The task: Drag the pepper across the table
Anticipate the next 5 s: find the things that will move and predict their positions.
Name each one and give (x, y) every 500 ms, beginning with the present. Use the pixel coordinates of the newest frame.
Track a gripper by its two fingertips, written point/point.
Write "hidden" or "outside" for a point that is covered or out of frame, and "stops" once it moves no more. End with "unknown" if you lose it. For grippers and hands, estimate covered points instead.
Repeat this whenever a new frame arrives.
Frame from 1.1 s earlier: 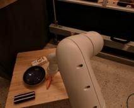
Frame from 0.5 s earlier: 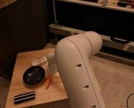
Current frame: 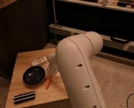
orange pepper: (48, 82) (52, 82) (56, 82) (56, 82) (58, 82) (59, 82) (61, 82) (63, 82) (65, 82) (67, 83) (70, 83)
robot's right gripper: (47, 78)/(49, 78) (52, 78)/(54, 79) (55, 78)/(57, 79) (55, 78)/(58, 79) (57, 78)/(59, 79) (58, 78)/(60, 78) (60, 78)/(62, 78) (63, 78)/(65, 79) (64, 78)/(66, 79) (66, 78)/(68, 79) (69, 78)/(71, 79)

